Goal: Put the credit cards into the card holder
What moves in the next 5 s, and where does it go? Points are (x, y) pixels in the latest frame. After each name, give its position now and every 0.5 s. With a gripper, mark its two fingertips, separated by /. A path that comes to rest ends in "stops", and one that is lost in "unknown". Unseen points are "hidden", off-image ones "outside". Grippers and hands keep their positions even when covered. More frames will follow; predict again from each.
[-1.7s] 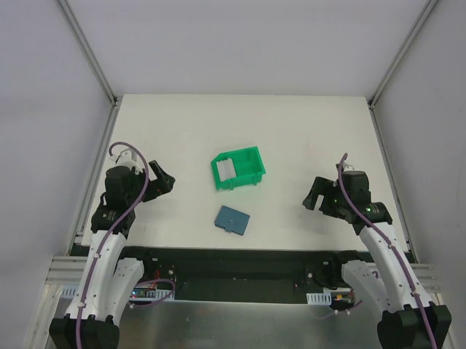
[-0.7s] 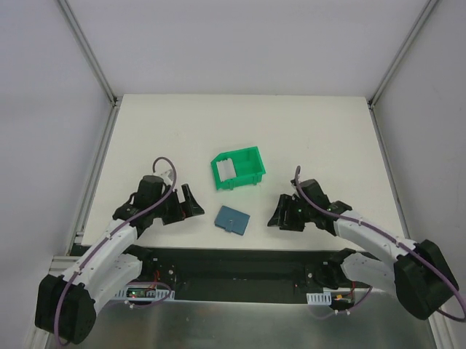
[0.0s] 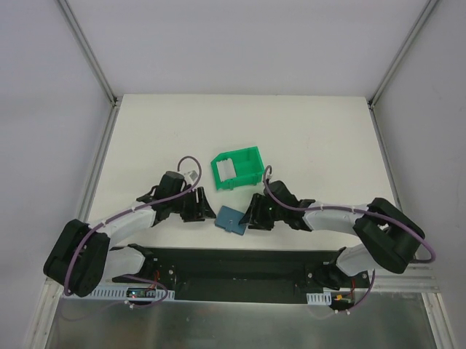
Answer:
robot's left gripper: (207, 218)/(216, 216) (223, 231)/(227, 231) (215, 221)/(230, 221) (219, 212)/(236, 214) (223, 213)/(237, 215) (228, 220)/(234, 221) (230, 221)/(230, 221) (230, 220)/(230, 220) (228, 221)/(228, 221) (225, 223)/(225, 223) (222, 218)/(222, 218)
robot's right gripper: (240, 223)/(248, 226) (239, 215)/(246, 216) (247, 207)/(261, 208) (254, 229)/(264, 232) (241, 228)/(250, 231) (238, 226)/(246, 228) (239, 226)/(246, 227) (237, 222)/(243, 222) (232, 226)/(235, 225) (231, 230)/(231, 230) (231, 246)/(231, 246)

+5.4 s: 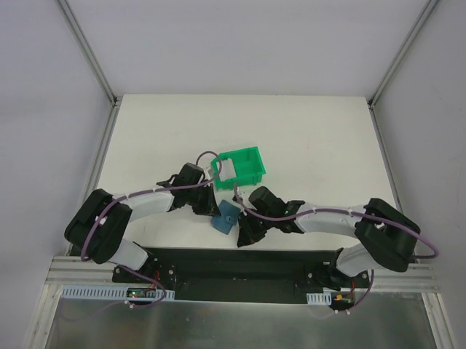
blue card holder: (226, 217) (216, 212) (215, 216) stops
robot's left gripper: (220, 214)/(220, 214) (211, 210)/(211, 210) (210, 214)/(211, 214) (210, 216)/(211, 216) (209, 215)/(210, 215) (209, 215)/(210, 215) (209, 215)/(210, 215) (199, 217)/(214, 215) (207, 212)/(220, 211) (210, 216)/(220, 216) (208, 214)/(217, 214)
robot's right gripper: (238, 245)/(239, 244) (249, 218)/(254, 217) (247, 215)/(259, 216) (221, 208)/(234, 209) (224, 217)/(230, 217) (229, 220)/(232, 219) (231, 220)/(233, 220) (235, 214)/(235, 214) (228, 214)/(228, 214) stops

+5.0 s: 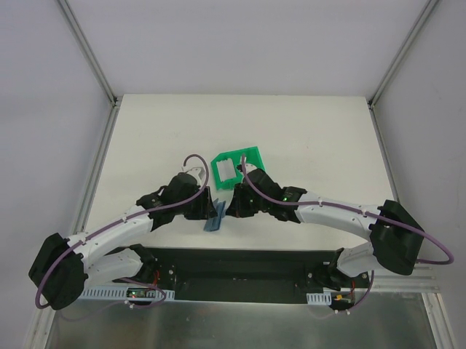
robot's left gripper: (208, 214)/(217, 214) (210, 213)/(212, 213) (207, 211)/(207, 211) (203, 213)/(203, 213) (201, 214)/(201, 214) (200, 218)/(200, 218) (201, 218)/(201, 218) (201, 218)/(201, 218) (200, 221)/(200, 221) stops
robot's right gripper: (227, 213)/(227, 213) (227, 212)/(227, 212) (236, 210)/(236, 210) (217, 209)/(217, 209) (248, 218)/(248, 218) (244, 212)/(254, 212) (230, 213)/(239, 212) (227, 217)/(237, 217) (227, 223)/(238, 223) (221, 223)/(229, 223) (207, 222)/(215, 222)

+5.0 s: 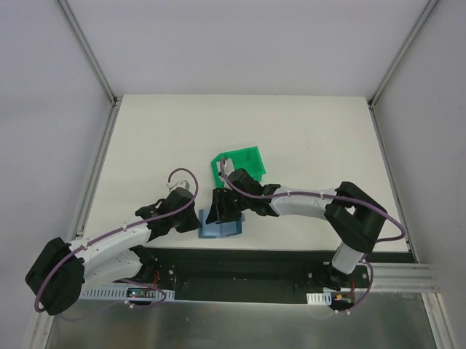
robot's right gripper: (207, 222)/(215, 222) (222, 214)/(231, 213) (228, 223)/(236, 222) (231, 223)/(239, 223) (222, 220)/(231, 219) (214, 224)/(224, 223) (210, 227)/(217, 226) (220, 224)/(220, 224) (232, 222)/(234, 222) (242, 214)/(247, 214) (243, 212)/(248, 211)

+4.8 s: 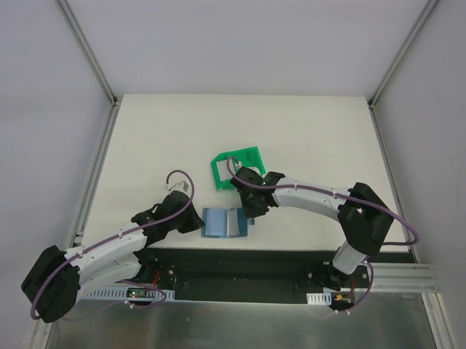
green plastic bin: (238, 169) (238, 169) (238, 169) (238, 169) (238, 169) (237, 169) (235, 170) (233, 171) (231, 172) (228, 172) (226, 172)
stack of white cards: (226, 169) (226, 169) (226, 169) (226, 169) (226, 169) (225, 170) (222, 171) (220, 172) (219, 172) (216, 172) (214, 172)
robot's right gripper: (247, 217)/(251, 216) (235, 205)/(241, 204) (230, 173)/(247, 171) (223, 164)/(240, 163) (219, 168)/(236, 167) (219, 169)/(234, 169) (220, 170)/(232, 171) (222, 170)/(230, 171) (223, 170)/(227, 170) (224, 167)/(227, 167) (234, 164)/(234, 164)

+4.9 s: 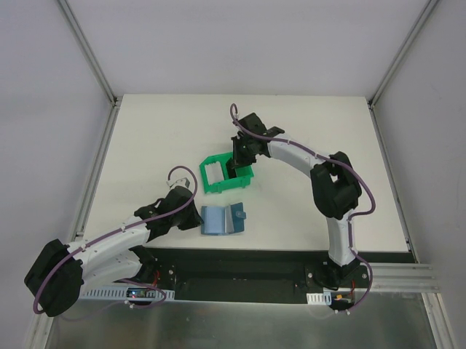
credit card with black face: (231, 169) (236, 162) (229, 205) (226, 218) (231, 219) (240, 219) (253, 220) (261, 221) (253, 211) (233, 209) (232, 219)
robot's right gripper: (232, 166)/(232, 166) (239, 151)/(239, 151) (228, 209)/(228, 209) (227, 214)/(227, 214) (233, 215)/(233, 215) (243, 214)/(243, 214) (257, 217)/(257, 217) (265, 215)/(265, 215) (252, 206)/(252, 206) (235, 206)/(235, 206) (233, 218)/(233, 218)

